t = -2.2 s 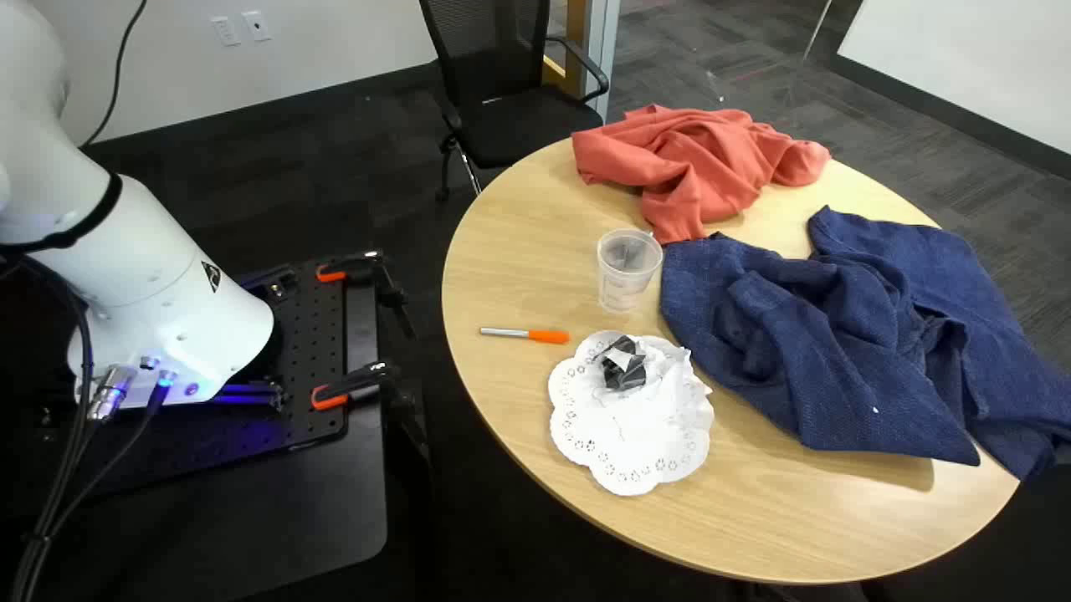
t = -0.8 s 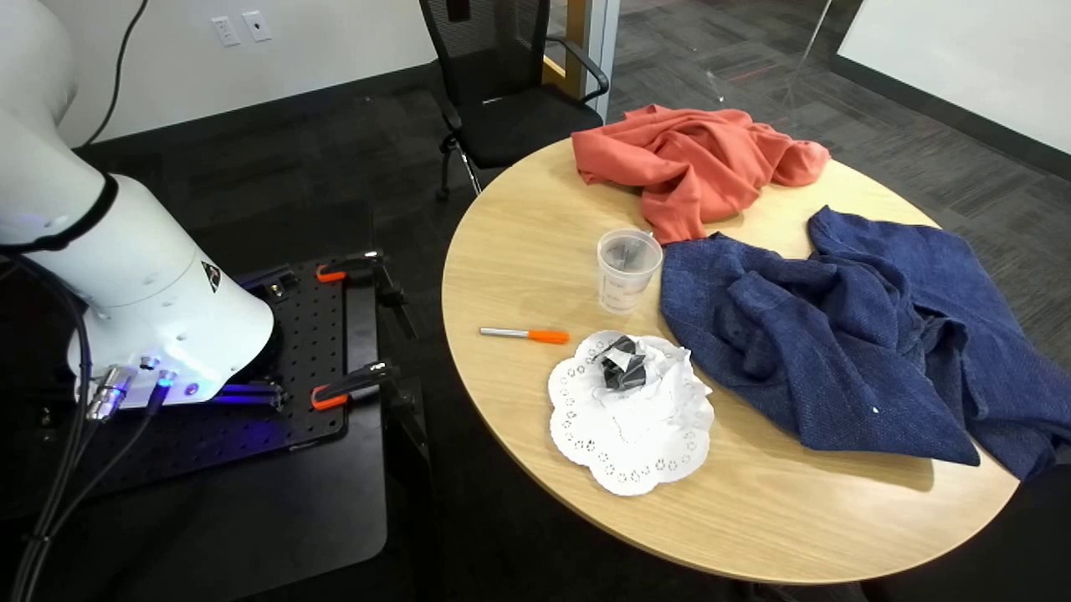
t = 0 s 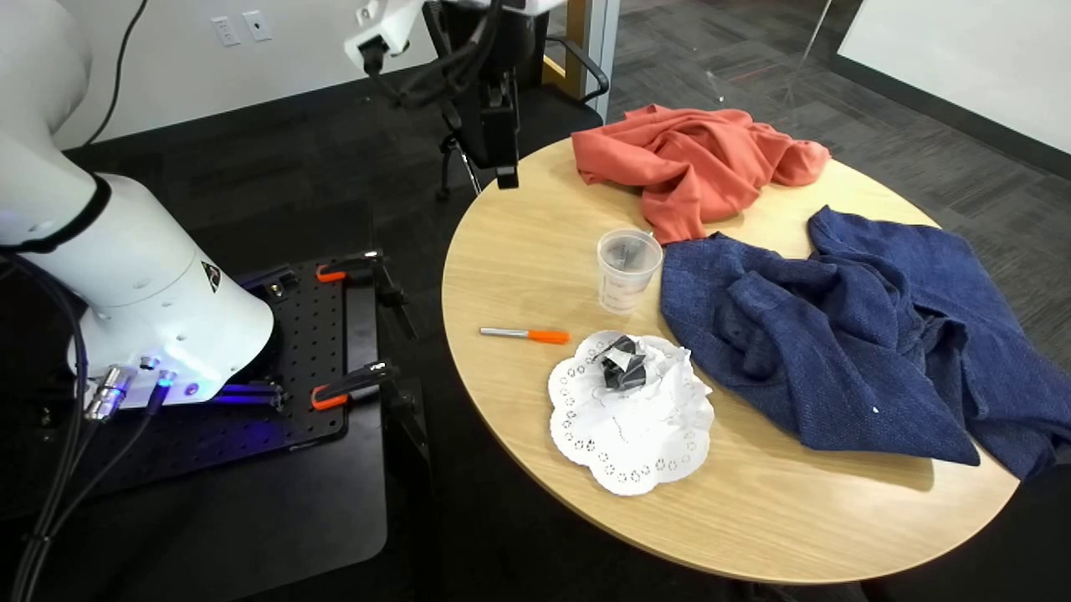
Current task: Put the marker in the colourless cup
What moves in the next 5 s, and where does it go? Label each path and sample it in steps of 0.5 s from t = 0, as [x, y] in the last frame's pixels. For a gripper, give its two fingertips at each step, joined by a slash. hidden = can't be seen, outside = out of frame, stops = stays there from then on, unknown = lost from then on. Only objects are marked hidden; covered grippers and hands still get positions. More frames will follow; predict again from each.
grey marker with orange cap: [524, 334] [524, 334] [524, 334] [524, 334] [524, 334] [524, 334] [524, 334] [524, 334] [524, 337] [523, 324] [515, 291]
gripper: [512, 182]/[509, 134] [508, 253]/[511, 201] [506, 255]/[510, 204] [515, 275]/[520, 224] [530, 308]/[536, 258] [542, 337]/[548, 288] [544, 354]/[550, 307] [545, 361]/[550, 319] [549, 351]/[551, 335] [553, 340]/[554, 331] [542, 299]/[542, 291]

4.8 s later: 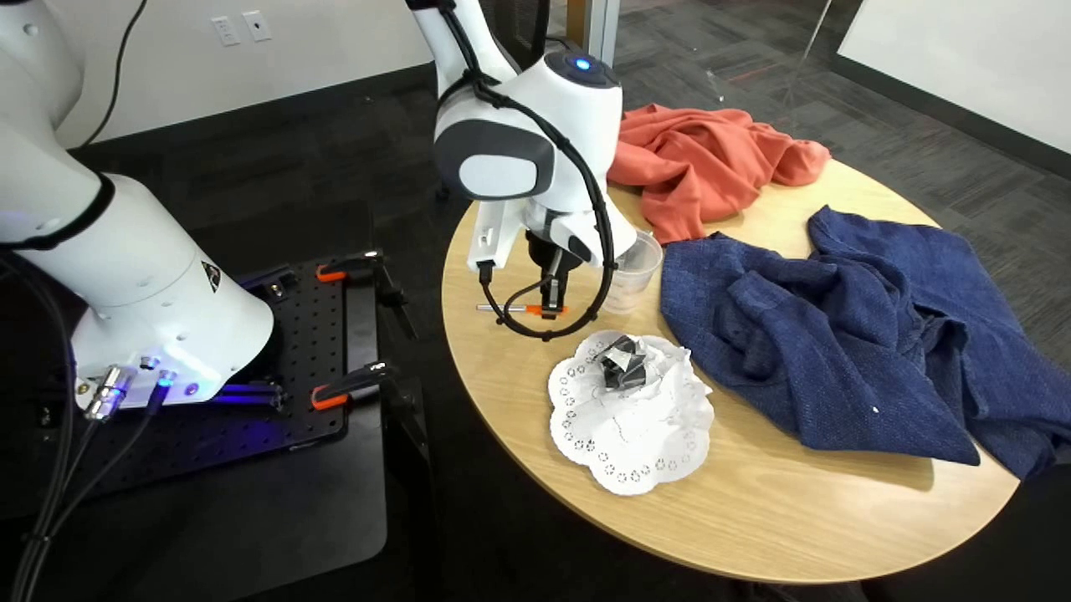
grey marker with orange cap: [522, 309] [507, 262] [530, 207] [548, 167] [560, 139] [572, 137] [600, 146] [625, 160] [646, 167] [660, 178] [664, 193]
gripper: [550, 317]/[550, 309] [536, 270]/[536, 262] [562, 212]/[561, 203] [587, 167]/[586, 159] [593, 136]/[590, 129] [596, 138]/[594, 131] [631, 145]/[631, 138] [653, 157]/[655, 151] [669, 162]/[675, 156] [679, 169]/[687, 164] [678, 185]/[688, 180]

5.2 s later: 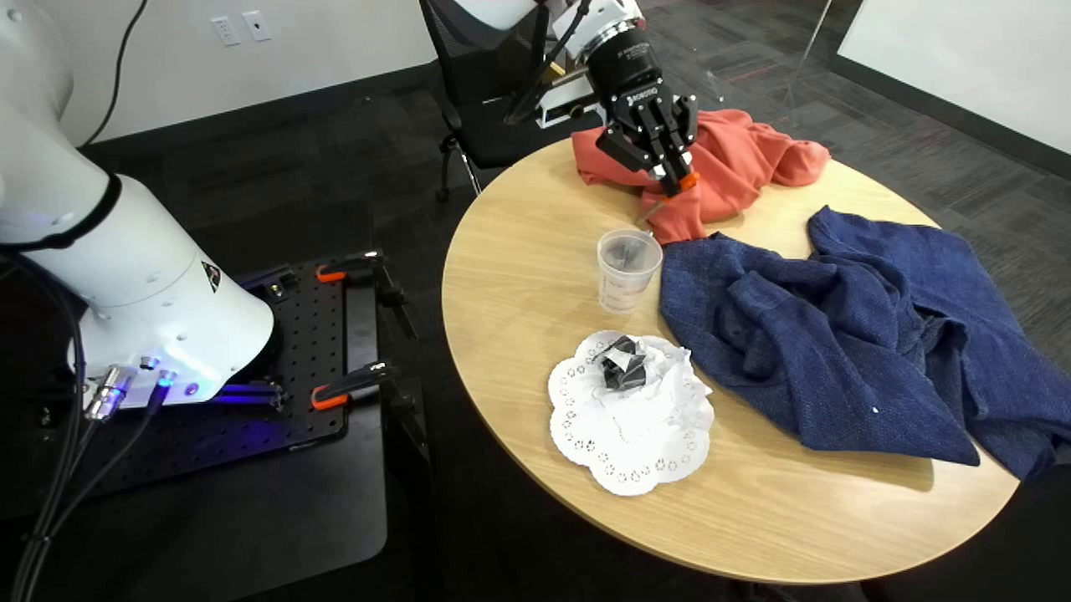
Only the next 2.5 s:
grey marker with orange cap: [666, 199] [662, 213] [649, 228] [639, 245] [634, 263] [631, 274]
gripper: [676, 193]/[686, 188] [670, 204]/[681, 199] [654, 219]/[665, 216] [642, 243]/[652, 240] [631, 259]/[644, 254] [623, 232]/[665, 216]

